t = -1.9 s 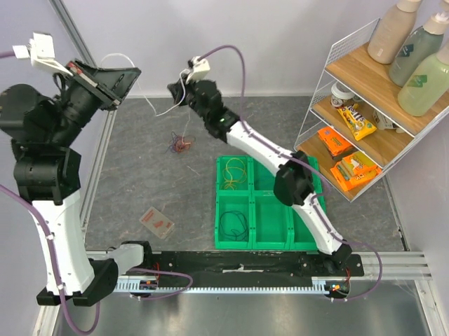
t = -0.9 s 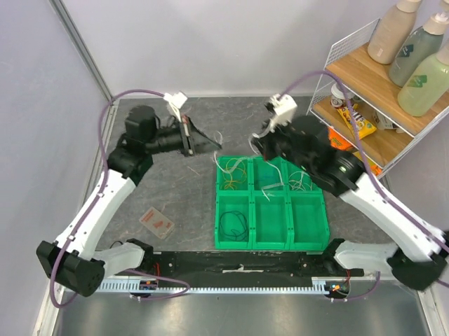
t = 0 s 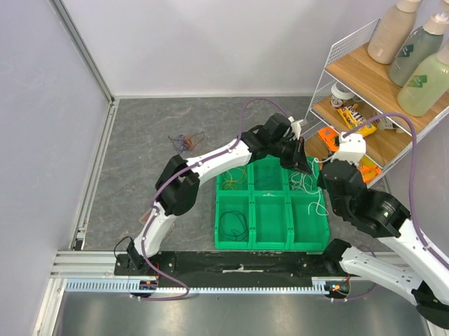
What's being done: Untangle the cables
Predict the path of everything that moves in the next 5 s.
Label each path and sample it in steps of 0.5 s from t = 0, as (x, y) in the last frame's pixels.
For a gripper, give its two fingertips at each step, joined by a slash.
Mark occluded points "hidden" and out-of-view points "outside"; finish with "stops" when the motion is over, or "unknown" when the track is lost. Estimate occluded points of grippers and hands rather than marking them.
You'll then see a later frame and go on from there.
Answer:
white cable: (313, 188) (305, 190) (303, 185) (298, 182) (293, 179) (292, 179) (297, 179) stops
robot's left gripper: (310, 173)/(310, 173) (288, 179)/(297, 180) (257, 170)/(270, 172) (226, 160)/(238, 164) (216, 166)/(229, 171) (217, 168)/(229, 173) (217, 169)/(229, 174) (199, 161)/(217, 162) (176, 160)/(182, 151) (178, 151)/(183, 143) (185, 145)/(185, 145)
robot's right gripper: (323, 164)/(323, 164) (321, 168)/(321, 168) (325, 165)/(325, 165) (327, 151)/(327, 151) (308, 170)/(308, 170) (301, 176)/(310, 175) (295, 163)/(311, 161) (299, 174)/(307, 173) (290, 152)/(308, 151) (288, 166)/(306, 163) (285, 166)/(303, 163)

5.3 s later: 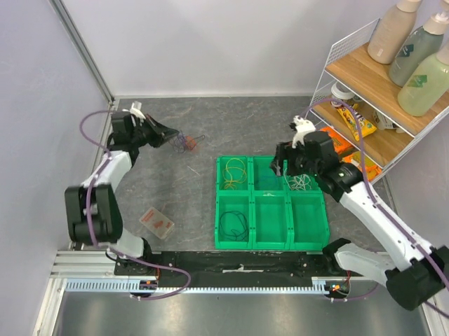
orange cable: (190, 144) (177, 162) (182, 138) (182, 153) (187, 155) (217, 131) (251, 111) (264, 194) (266, 215) stops
dark brown cable: (189, 141) (171, 154) (178, 146) (175, 154) (181, 155) (199, 143) (149, 170) (174, 162) (179, 165) (187, 172) (183, 166)
purple cable: (180, 142) (167, 137) (168, 127) (168, 131) (174, 134) (197, 131) (139, 161) (162, 154) (169, 152) (176, 144) (174, 138)
robot's left gripper: (178, 132)/(178, 132) (164, 112)/(164, 112) (161, 106)/(161, 106) (163, 107)/(163, 107) (164, 108)/(164, 108) (150, 131)/(150, 131) (137, 149)/(137, 149) (148, 138)/(148, 138) (157, 131)/(157, 131) (161, 111)/(161, 111) (159, 104)/(159, 104)
robot's right gripper: (270, 166)/(286, 162) (198, 161)/(211, 154) (178, 143)/(188, 135) (193, 151)/(208, 138) (196, 147)/(205, 140) (227, 119)/(227, 119) (259, 98)/(259, 98) (273, 184)/(273, 184) (274, 206)/(285, 203) (238, 189)/(253, 181) (194, 163)/(199, 158)

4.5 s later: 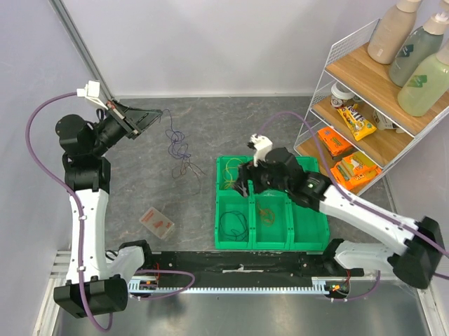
dark brown cable: (188, 172) (183, 166) (187, 173) (184, 167) (193, 167) (211, 154) (257, 128) (284, 130) hidden (310, 209) (306, 219)
purple cable: (177, 143) (174, 137) (175, 136) (174, 136) (176, 133) (178, 124) (162, 114) (133, 139) (140, 153) (158, 149) (164, 151)
robot's left gripper: (161, 110)/(161, 110) (158, 103)/(158, 103) (158, 103)/(158, 103) (158, 104)/(158, 104) (158, 104)/(158, 104) (139, 94)/(139, 94) (99, 97)/(99, 97) (97, 98)/(97, 98) (141, 128)/(141, 128) (148, 128)/(148, 128) (149, 127)/(149, 127)
robot's right gripper: (233, 186)/(248, 178) (192, 162)/(198, 158) (183, 152)/(188, 148) (182, 156)/(188, 152) (184, 154)/(184, 154) (210, 149)/(210, 149) (275, 124)/(275, 124) (302, 116)/(302, 116) (341, 150)/(341, 150) (320, 192)/(320, 192) (317, 199)/(317, 199)

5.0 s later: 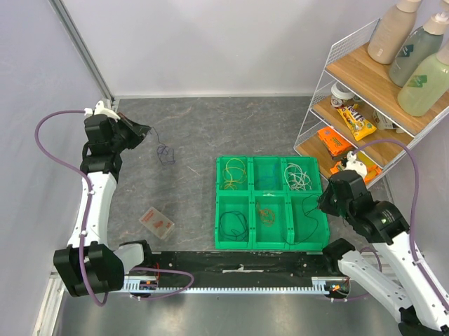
purple cable: (164, 150) (163, 153) (167, 152) (177, 149) (178, 148) (176, 147) (169, 147) (163, 150) (160, 150) (161, 148) (163, 145)
robot's left gripper: (149, 127)/(149, 127) (149, 126)/(149, 126) (152, 125)/(152, 125) (160, 118)/(160, 118) (161, 113)/(161, 113) (160, 113)/(160, 113) (148, 114)/(148, 114) (142, 118)/(142, 118) stops
robot's right gripper: (318, 200)/(318, 200) (309, 212)/(309, 212) (295, 197)/(314, 199) (236, 187)/(252, 176) (191, 155)/(202, 149) (181, 157)/(187, 153) (171, 175)/(181, 169) (161, 174)/(168, 170) (159, 174)/(166, 170) (156, 170)/(164, 167) (157, 164)/(165, 161)

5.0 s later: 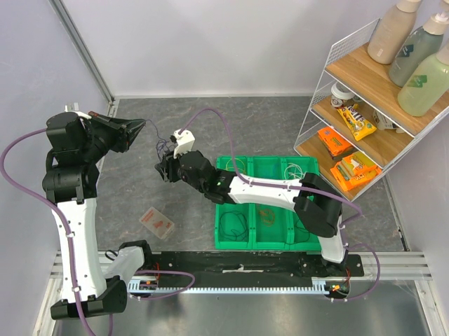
purple cable: (163, 145) (161, 146) (162, 148) (166, 147) (170, 143) (180, 161) (186, 156) (212, 135) (210, 142) stops
robot's left gripper: (143, 120)/(143, 120) (143, 120)/(143, 120) (144, 120)/(144, 120) (142, 120)/(142, 120) (148, 119)/(148, 119) (163, 123)/(163, 123) (161, 136)/(169, 126) (189, 163)/(194, 163) (193, 153)/(196, 156) (198, 155)/(198, 155) (199, 157)/(200, 157)
robot's right gripper: (157, 165)/(165, 161) (156, 163)/(163, 159) (160, 165)/(162, 164) (176, 175)/(176, 175) (178, 164)/(186, 157) (164, 146)/(175, 131) (176, 127)/(176, 127) (194, 113)/(194, 113) stops

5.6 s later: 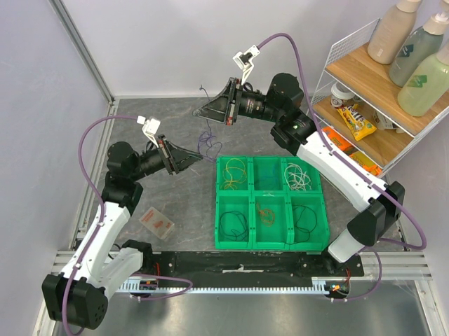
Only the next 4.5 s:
purple cable: (208, 141) (212, 132) (212, 105) (167, 124) (167, 131) (193, 148) (197, 167) (196, 186) (199, 189) (194, 188)
robot's left gripper: (200, 154)/(202, 155) (193, 157)/(193, 157) (109, 172)/(109, 172) (24, 196)/(24, 196) (8, 201)/(8, 201) (158, 138)/(158, 138) (182, 161)/(182, 161) (182, 178)/(182, 178) (158, 177)/(174, 167) (147, 174)/(162, 164)
robot's right gripper: (194, 112)/(194, 112) (205, 100)/(205, 100) (260, 64)/(260, 64) (266, 70)/(266, 70) (274, 68)/(274, 68) (221, 108)/(221, 108) (193, 166)/(194, 166) (191, 183)/(201, 177) (185, 183)/(204, 175) (195, 185)/(195, 185)

